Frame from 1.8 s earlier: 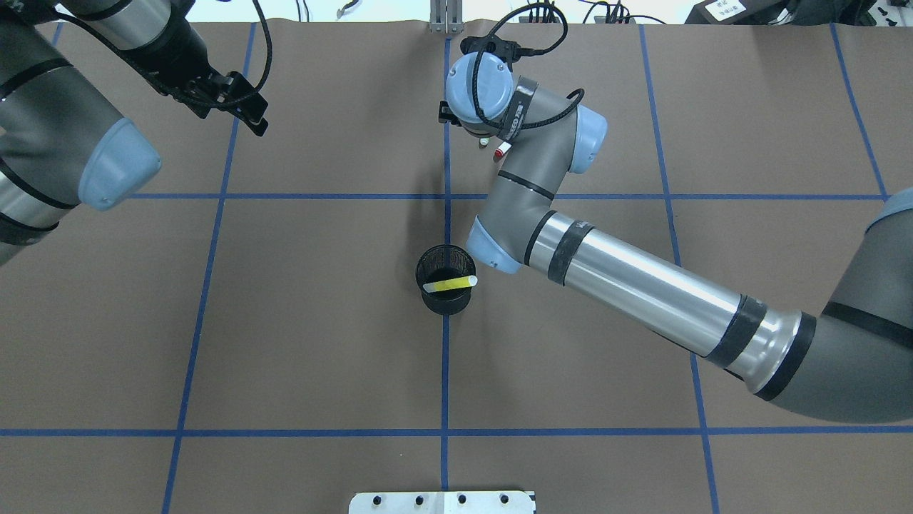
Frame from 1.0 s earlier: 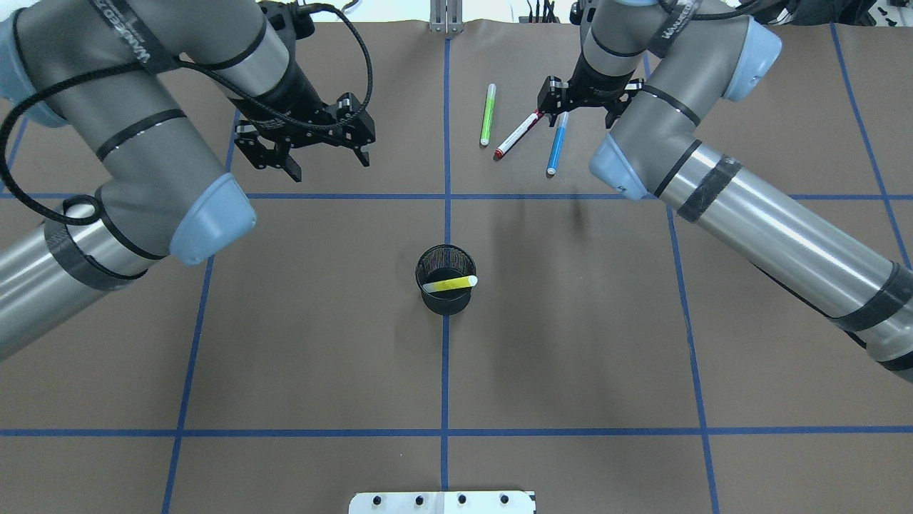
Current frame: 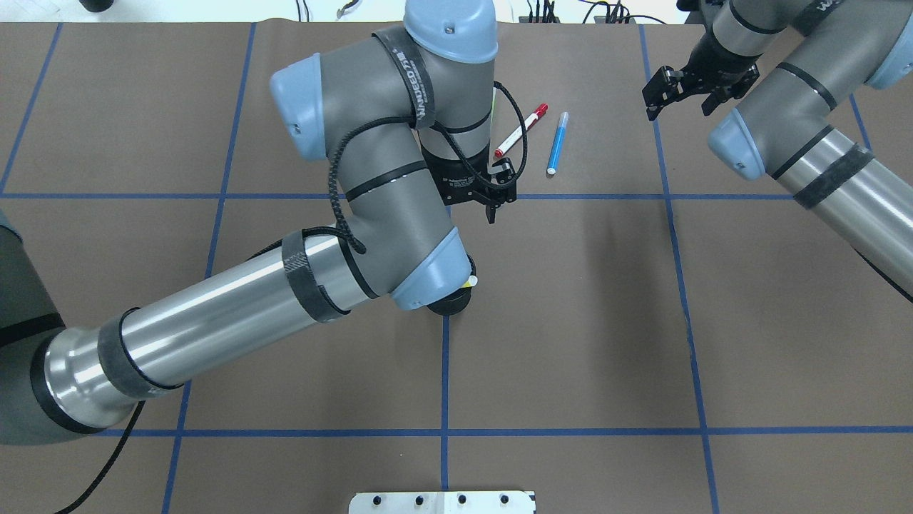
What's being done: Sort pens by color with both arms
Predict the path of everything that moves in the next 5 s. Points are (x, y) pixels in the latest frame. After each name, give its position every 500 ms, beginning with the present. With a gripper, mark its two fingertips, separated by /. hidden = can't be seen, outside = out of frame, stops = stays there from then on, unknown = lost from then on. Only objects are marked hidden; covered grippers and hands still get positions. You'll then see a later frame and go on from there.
yellow marker pen: (451, 284) hidden hidden hidden hidden hidden hidden (424, 245) (415, 234) hidden (449, 111)
robot's left gripper: (426, 231)/(486, 219) (434, 259)/(488, 251) (449, 277)/(485, 273) (456, 283)/(482, 280) (462, 283)/(476, 281) (461, 283)/(473, 281) (454, 274)/(466, 273) (414, 252)/(429, 252) (413, 194)/(427, 194) (421, 145)/(433, 145) (436, 122)/(445, 122)

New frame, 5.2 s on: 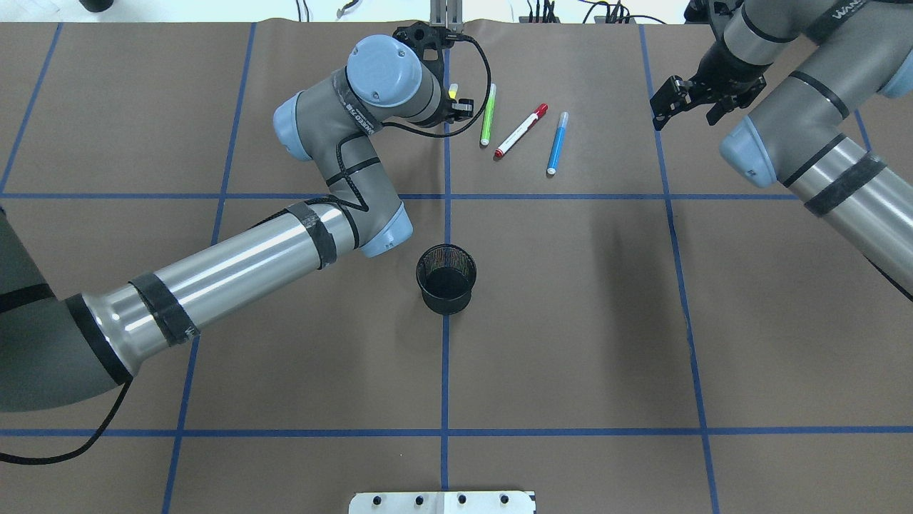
robot's left gripper: (440, 116)/(450, 117) (437, 118)/(461, 119) (422, 113)/(471, 115) (347, 123)/(399, 128) (164, 104)/(221, 124) outside/(9, 120) outside outside outside outside outside
robot's right gripper: (656, 127)/(706, 122) (655, 128)/(704, 123) (659, 129)/(708, 124) (715, 130)/(763, 120) (849, 142)/(897, 133) outside outside outside outside outside outside

